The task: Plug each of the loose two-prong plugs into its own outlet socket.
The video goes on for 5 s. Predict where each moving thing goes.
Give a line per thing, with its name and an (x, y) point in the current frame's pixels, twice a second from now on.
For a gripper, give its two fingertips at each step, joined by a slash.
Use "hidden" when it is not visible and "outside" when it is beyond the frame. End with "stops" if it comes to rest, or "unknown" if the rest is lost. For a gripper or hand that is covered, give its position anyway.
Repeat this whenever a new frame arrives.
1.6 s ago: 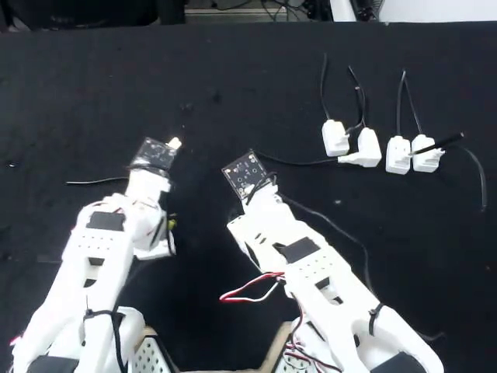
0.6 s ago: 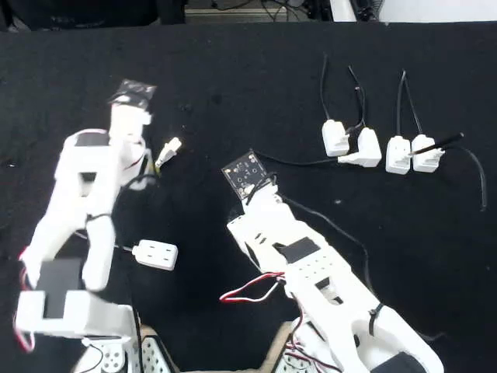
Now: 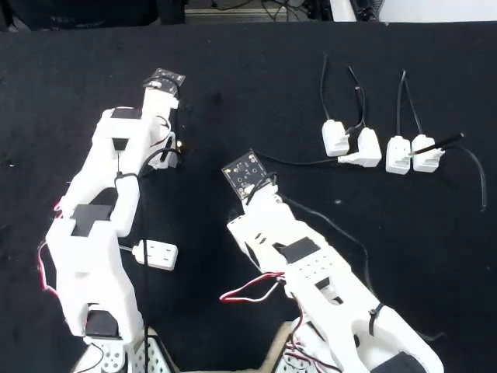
white two-prong plug: (167, 153) hidden hidden hidden hidden hidden (216, 254) (216, 254) (216, 254) hidden hidden
left gripper: (178, 150)/(158, 145) (167, 167)/(151, 163) (157, 184)/(144, 181) (146, 201)/(137, 199) (166, 204)/(157, 201) (197, 204)/(187, 200) (210, 213)/(181, 198) (162, 201)/(132, 194) (149, 195)/(109, 193) (140, 191)/(101, 192) (130, 188)/(92, 191)
right gripper: (233, 211)/(250, 200) (233, 211)/(250, 200) (233, 211)/(250, 200) (233, 211)/(250, 200) (236, 210)/(253, 199) (272, 195)/(294, 190) (272, 195)/(294, 190) (245, 205)/(266, 197) (213, 247)/(228, 232) (209, 249)/(222, 234) (204, 251)/(217, 237)

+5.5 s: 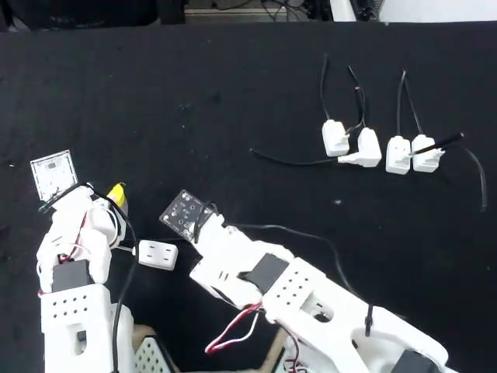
right gripper: (200, 253)/(211, 240) (211, 254)/(217, 246) (228, 241)/(236, 235) (256, 238)/(265, 232) (283, 226)/(298, 221) (243, 254)/(256, 242) (235, 242)/(249, 228) (244, 242)/(257, 228) (254, 242)/(266, 227) (256, 239)/(268, 228) (260, 238)/(268, 231)

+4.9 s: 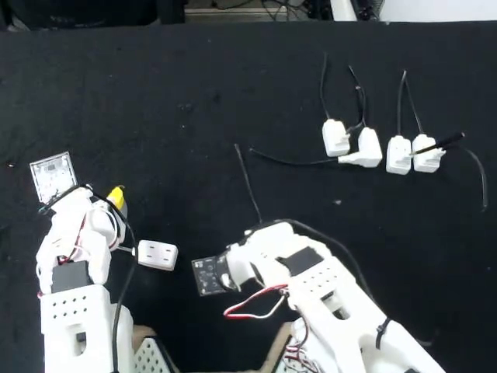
left gripper: (120, 186)/(84, 191) (120, 186)/(84, 191) (120, 186)/(84, 191) (120, 186)/(84, 191) (120, 186)/(84, 191) (120, 186)/(84, 191) (123, 187)/(88, 193) (131, 190)/(97, 197) (153, 196)/(121, 200) (169, 199)/(136, 198) (169, 197)/(135, 196)
right gripper: (260, 237)/(269, 231) (259, 242)/(266, 234) (269, 265)/(275, 256) (266, 269)/(271, 260) (267, 270)/(273, 261) (262, 260)/(268, 252) (239, 249)/(245, 240) (198, 243)/(204, 233) (178, 246)/(183, 236) stops

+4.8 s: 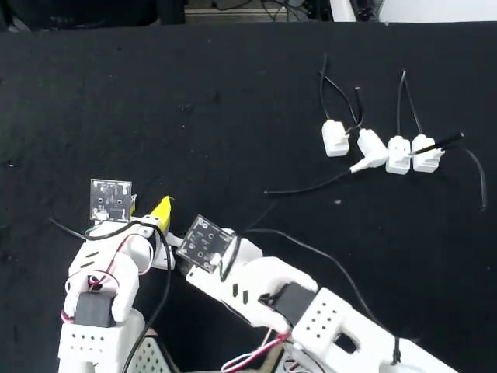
white two-prong plug: (181, 243) (181, 242) (180, 241) (180, 240) (179, 240) (180, 246) (182, 239) (186, 235) (186, 240) (186, 247) (183, 254)
left gripper: (169, 197)/(135, 197) (169, 196)/(135, 196) (164, 196)/(130, 197) (159, 196)/(125, 197) (144, 186)/(111, 190) (165, 189)/(132, 189) (172, 190)/(138, 189) (174, 190)/(141, 189) (157, 192)/(124, 192) (135, 195)/(101, 197) (129, 202)/(97, 204)
right gripper: (175, 249)/(182, 239) (176, 247)/(183, 236) (176, 247)/(183, 236) (176, 246)/(183, 235) (175, 246)/(183, 235) (177, 251)/(184, 241) (176, 244)/(185, 233) (178, 241)/(187, 229) (179, 245)/(187, 234) (181, 252)/(188, 241) (179, 258)/(186, 248)

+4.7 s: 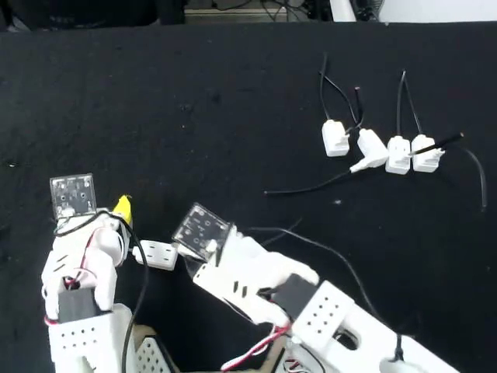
white two-prong plug: (186, 250) (181, 256) (176, 262) (182, 244) (199, 236) (205, 238) hidden hidden (193, 236) hidden hidden
white outlet socket: (156, 255) (156, 255) (156, 255) (165, 250) (175, 252) (181, 254) stops
left gripper: (126, 196)/(92, 199) (132, 206)/(100, 208) (138, 216)/(109, 217) (155, 232)/(130, 229) (162, 235)/(139, 231) (149, 230)/(124, 228) (128, 234)/(101, 235) (116, 235)/(88, 237) (124, 231)/(95, 230) (130, 235)/(100, 231) (102, 213)/(70, 219)
right gripper: (181, 254)/(188, 244) (178, 260)/(184, 250) (175, 266)/(181, 257) (183, 250)/(189, 240) (196, 242)/(203, 233) (201, 243)/(209, 234) (199, 240)/(207, 233) (195, 238)/(203, 231) (191, 241)/(198, 234) (195, 242)/(203, 235) (195, 241)/(203, 234)

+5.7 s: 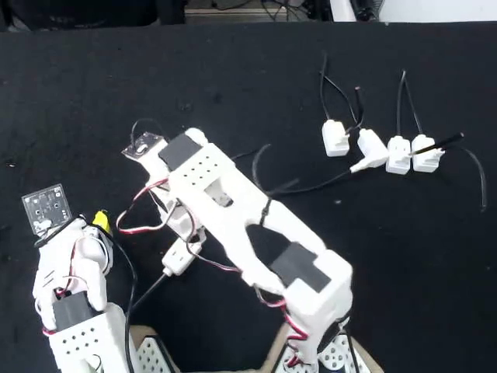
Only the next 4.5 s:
white two-prong plug: (200, 235) (194, 237) (192, 240) (190, 237) (189, 233) (188, 231) (187, 232) (183, 234) (178, 235) (176, 238)
right gripper: (194, 240)/(202, 233) (189, 243)/(197, 236) (187, 246)/(195, 239) (184, 243)/(192, 236) (183, 239)/(191, 232) (183, 236)/(191, 229) (182, 237)/(189, 230) (178, 239)/(186, 232) (174, 239)/(181, 232) (172, 242)/(180, 235)

